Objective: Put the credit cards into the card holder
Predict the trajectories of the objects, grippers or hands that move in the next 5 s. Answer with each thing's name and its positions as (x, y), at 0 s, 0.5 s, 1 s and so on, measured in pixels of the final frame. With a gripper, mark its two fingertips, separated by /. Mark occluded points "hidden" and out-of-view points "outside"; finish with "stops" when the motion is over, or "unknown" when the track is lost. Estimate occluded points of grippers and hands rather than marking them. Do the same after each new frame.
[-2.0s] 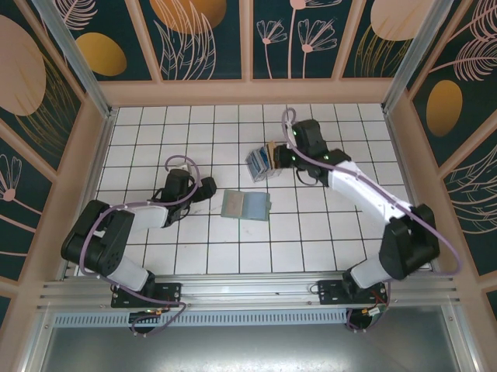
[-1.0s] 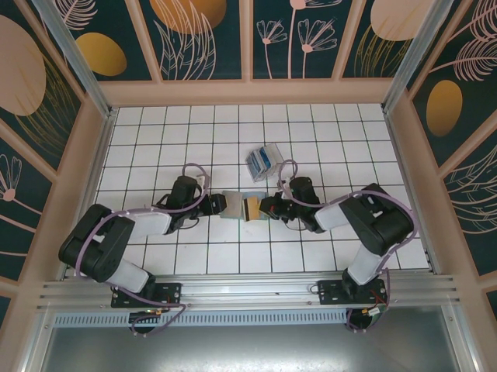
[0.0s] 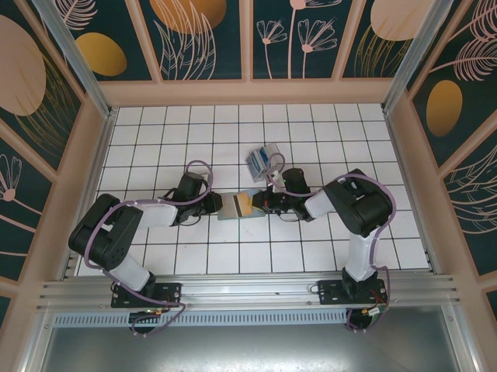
gold card with black stripe: (243, 205) (238, 204) (233, 203) (232, 203) (233, 204) (238, 204) (241, 205) (241, 204) (240, 202) (238, 200) (237, 199)
robot's right gripper: (249, 203)/(249, 203) (248, 198)/(249, 199) (242, 200)/(242, 200) (235, 202)/(236, 202) (230, 201)/(234, 203) (241, 201)/(251, 201) (258, 194)/(270, 194) (252, 203)/(261, 204) (254, 206)/(257, 207) (252, 202)/(253, 202) (245, 200)/(245, 200)

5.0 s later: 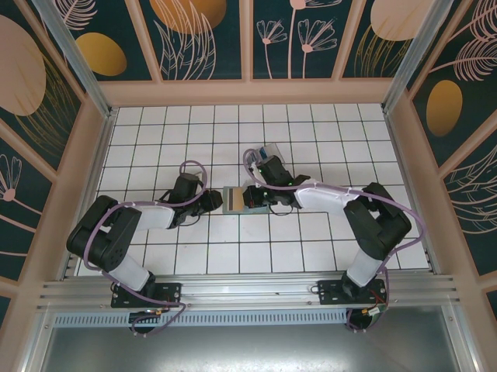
clear plastic box of cards: (265, 162) (265, 162) (265, 162) (264, 162) (262, 162) (259, 163) (254, 164) (248, 165) stops
teal card with black stripe: hidden hidden hidden hidden hidden hidden hidden hidden (254, 157) (257, 170) (255, 198)
robot's right gripper: (245, 200)/(245, 200) (232, 205)/(239, 204) (252, 176)/(262, 176) (265, 154)/(283, 152) (258, 159)/(272, 157) (251, 161)/(264, 160) (250, 163)/(256, 162) (251, 162)/(252, 162) (257, 160)/(257, 160) (268, 173)/(268, 173) (260, 200)/(260, 200)

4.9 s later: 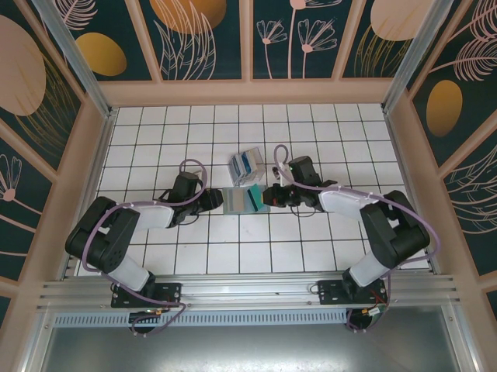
teal card with black stripe: (256, 198) (248, 202) (253, 201) (250, 201) (247, 199) (246, 199) (243, 199) (238, 200) stops
robot's left gripper: (212, 200)/(221, 197) (214, 199)/(222, 197) (216, 198)/(223, 196) (217, 198)/(224, 196) (219, 197)/(224, 196) stops
robot's right gripper: (262, 199)/(262, 199) (256, 203)/(256, 203) (260, 202)/(260, 202) (257, 204)/(257, 204) (254, 201)/(254, 202) (252, 200)/(252, 201) (251, 200)/(251, 200) (243, 204)/(243, 204) (238, 204)/(240, 205) (243, 203)/(247, 205) (240, 205)/(240, 205)

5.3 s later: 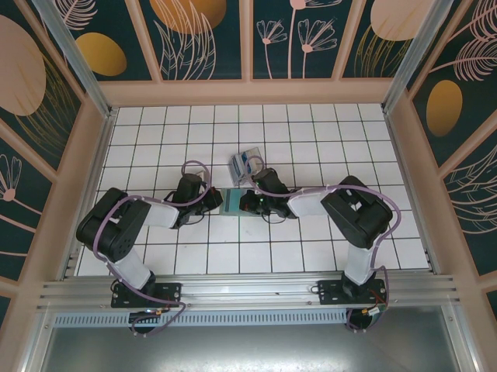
robot's left gripper: (221, 197)/(222, 197) (221, 199)/(221, 199) (221, 199)/(221, 199) (221, 200)/(221, 200) (223, 202)/(224, 201) (225, 203)/(225, 203) (225, 203)/(225, 203) (225, 203)/(225, 203) (224, 203)/(226, 202) (214, 200)/(224, 194) (208, 200)/(219, 193)
robot's right gripper: (241, 205)/(241, 205) (249, 201)/(257, 202) (248, 206)/(256, 207) (243, 206)/(249, 207) (226, 198)/(230, 199) (254, 188)/(263, 191) (259, 205)/(267, 208) (258, 208)/(263, 209) (254, 205)/(260, 207) (236, 208)/(241, 209) (241, 162)/(256, 161)

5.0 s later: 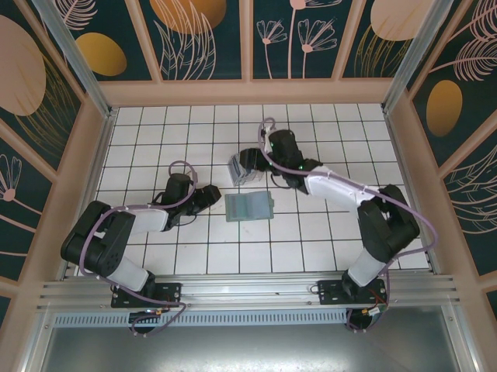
clear plastic box of cards: (247, 167) (247, 167) (245, 167) (244, 169) (243, 170) (242, 170) (242, 170) (241, 171) (240, 171) (236, 171) (233, 171)
robot's right gripper: (242, 156)/(258, 156) (244, 159)/(259, 159) (236, 163)/(250, 162) (237, 167)/(246, 168) (240, 162)/(245, 163) (242, 164)/(248, 164) (243, 161)/(254, 161) (236, 166)/(247, 165) (235, 169)/(244, 169) (236, 168)/(241, 169) (239, 168)/(239, 168)

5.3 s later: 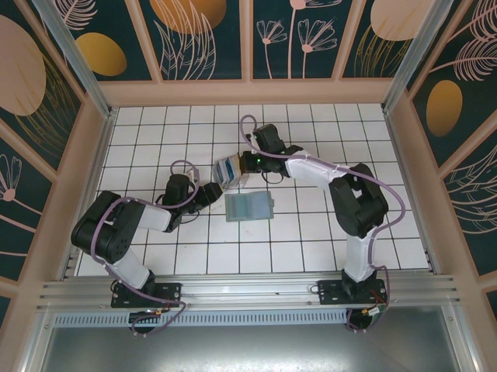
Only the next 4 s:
gold card with black stripe: (237, 165) (252, 183) (258, 197) (253, 206) (251, 206) (248, 206) (245, 206) stops
robot's left gripper: (213, 195)/(222, 190) (215, 199)/(224, 195) (220, 202)/(227, 201) (224, 201)/(226, 201) stops
robot's right gripper: (242, 165)/(242, 165) (258, 181)/(259, 181) (260, 204)/(261, 204) (260, 205)/(260, 206) (258, 204)/(258, 204) (253, 207)/(253, 207) (250, 206)/(250, 206) (250, 204)/(251, 204) (244, 206)/(247, 207)

